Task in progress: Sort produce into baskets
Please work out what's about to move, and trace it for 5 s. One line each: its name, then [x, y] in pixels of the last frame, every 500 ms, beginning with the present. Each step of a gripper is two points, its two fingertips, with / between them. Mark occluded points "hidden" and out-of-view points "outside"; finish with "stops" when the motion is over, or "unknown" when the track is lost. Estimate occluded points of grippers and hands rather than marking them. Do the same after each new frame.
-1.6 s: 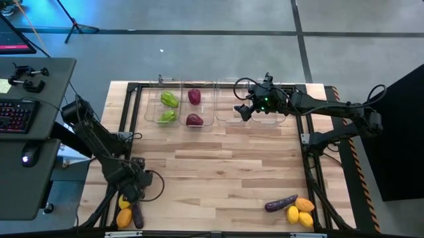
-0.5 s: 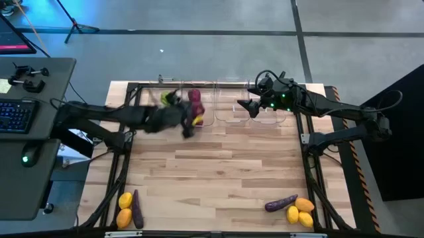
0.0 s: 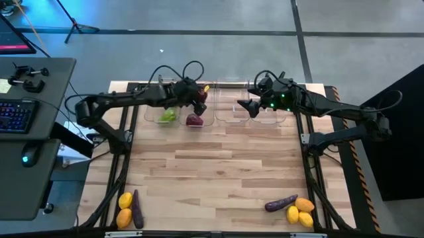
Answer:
dark red fruit: [201, 96] [202, 104] stops
purple eggplant: [280, 204] [280, 204] [280, 204] hidden hidden hidden hidden [259, 144] [255, 134] hidden hidden
robot's left gripper: [196, 94]/[204, 102] [197, 92]/[207, 103] [200, 105]/[206, 117] [201, 111]/[203, 127] stops
robot's right gripper: [238, 101]/[248, 91] [238, 101]/[248, 91] [239, 126]/[246, 116] [253, 182]/[261, 174] [269, 220]/[276, 206] [271, 222]/[276, 206] [258, 211]/[264, 194] [253, 188]/[255, 170] [254, 157]/[257, 140] [248, 149]/[250, 133] [249, 152]/[250, 141]

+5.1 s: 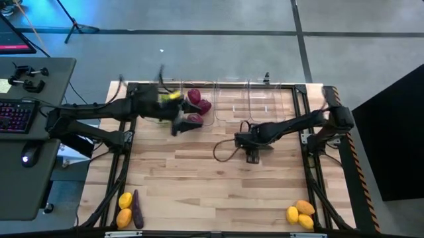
purple eggplant: [137, 210] [137, 210] [137, 210] [137, 210] [137, 210] [137, 210] [137, 210] [148, 193] [177, 163] [229, 122] [264, 100]
robot's left gripper: [203, 112]/[202, 125] [183, 107]/[173, 125] [187, 113]/[178, 126] [188, 153]/[178, 164] [154, 194]/[161, 207] [132, 210]/[146, 220] [133, 207]/[148, 216] [148, 203]/[152, 207] [188, 150]/[189, 151] [238, 108]/[239, 110] [261, 92]/[264, 96]
robot's right gripper: [248, 150]/[249, 142] [245, 105]/[249, 100] [255, 87]/[265, 81] [251, 97]/[260, 90] [247, 101]/[255, 93] [247, 101]/[255, 92] [247, 101]/[255, 92] [247, 101]/[255, 92] [245, 102]/[252, 93] [256, 97]/[261, 88] [257, 92]/[264, 84]

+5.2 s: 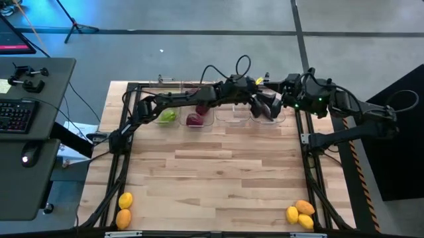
purple eggplant: [266, 102] [267, 112] stops
yellow lemon: [292, 214] [292, 214] [292, 214] [292, 214] [292, 214] [292, 214] [292, 215] [290, 216] [286, 218] hidden [244, 89]
robot's left gripper: [262, 91]/[267, 98] [232, 99]/[236, 107] [224, 109]/[226, 121] [213, 126]/[215, 133] [211, 125]/[211, 132] [211, 126]/[211, 133] [210, 126]/[211, 133] [210, 125]/[211, 133] [209, 127]/[208, 134] [193, 106]/[192, 112] [192, 107]/[192, 113]
robot's right gripper: [257, 93]/[264, 84] [267, 125]/[274, 117] [266, 172]/[272, 164] [272, 188]/[279, 181] [273, 195]/[282, 187] [282, 209]/[297, 204] [284, 218]/[301, 213] [283, 217]/[298, 212] [280, 218]/[285, 214] [230, 128]/[237, 123] [237, 88]/[245, 88]

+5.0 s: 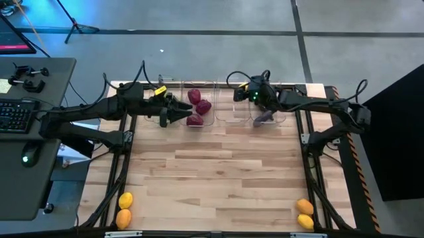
yellow lemon: [244, 89] [236, 96] [229, 104] [224, 109] [224, 109] [224, 109] [224, 109] [224, 109] [224, 109] [224, 109] hidden
yellow lemon: [125, 200] [125, 200] [125, 200] [125, 200] [125, 200] [126, 200] [129, 199] [136, 194] [159, 171] [205, 124] [231, 101]
robot's left gripper: [192, 107]/[192, 113] [192, 106]/[192, 111] [190, 129]/[191, 135] [141, 182]/[147, 190] [125, 193]/[130, 204] [120, 195]/[124, 206] [124, 196]/[126, 207] [138, 188]/[140, 199] [153, 180]/[154, 186] [212, 121]/[215, 127] [231, 100]/[236, 104]
robot's right gripper: [237, 88]/[245, 88] [231, 98]/[243, 95] [226, 122]/[233, 115] [226, 137]/[235, 127] [226, 137]/[235, 127] [226, 137]/[235, 126] [226, 136]/[235, 126] [226, 136]/[235, 126] [227, 137]/[236, 126] [245, 106]/[255, 97] [250, 98]/[262, 91]

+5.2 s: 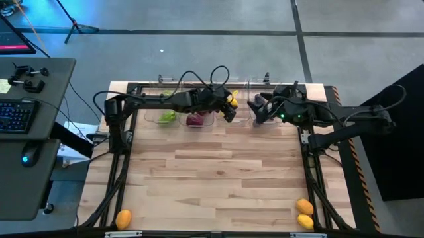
yellow lemon: [224, 109] [223, 108] [223, 100] stops
yellow lemon: [232, 102] [231, 108] [237, 110] stops
orange mango: [305, 207] [305, 207] [305, 207] [305, 207] [305, 207] [305, 207] [298, 200] [263, 164] [237, 120] [230, 102] [224, 112]
robot's left gripper: [232, 102]/[236, 106] [228, 97]/[235, 103] [226, 101]/[231, 110] [214, 124]/[217, 135] [214, 126]/[218, 136] [214, 126]/[217, 136] [214, 126]/[218, 136] [195, 91]/[198, 101] [183, 85]/[182, 94] [183, 88]/[181, 97] [184, 90]/[181, 99]
robot's right gripper: [249, 101]/[261, 94] [249, 102]/[261, 94] [251, 106]/[263, 99] [262, 167]/[272, 156] [291, 207]/[301, 193] [298, 211]/[307, 197] [298, 211]/[304, 200] [285, 178]/[289, 170] [226, 117]/[231, 111] [232, 91]/[239, 90] [229, 91]/[241, 90]

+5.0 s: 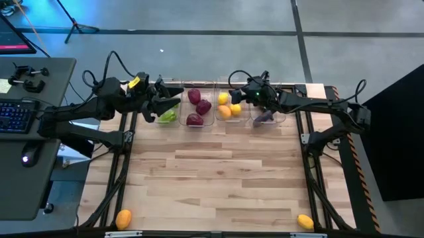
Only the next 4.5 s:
orange mango: [123, 219] [123, 219] [123, 219] [124, 219] [124, 220] [124, 220] [124, 220] [123, 222] [154, 198] [192, 167]
robot's left gripper: [184, 90]/[181, 99] [162, 160]/[168, 168] [128, 190]/[133, 204] [122, 205]/[127, 218] [119, 211]/[126, 223] [120, 210]/[127, 222] [120, 209]/[128, 221] [123, 214]/[128, 223] [135, 195]/[138, 201] [189, 161]/[191, 166]
robot's right gripper: [229, 91]/[241, 90] [225, 102]/[236, 98] [226, 100]/[238, 96] [227, 102]/[239, 97] [228, 103]/[240, 98] [229, 105]/[241, 100] [229, 106]/[241, 100] [230, 107]/[242, 102] [229, 110]/[241, 103] [227, 108]/[234, 101]

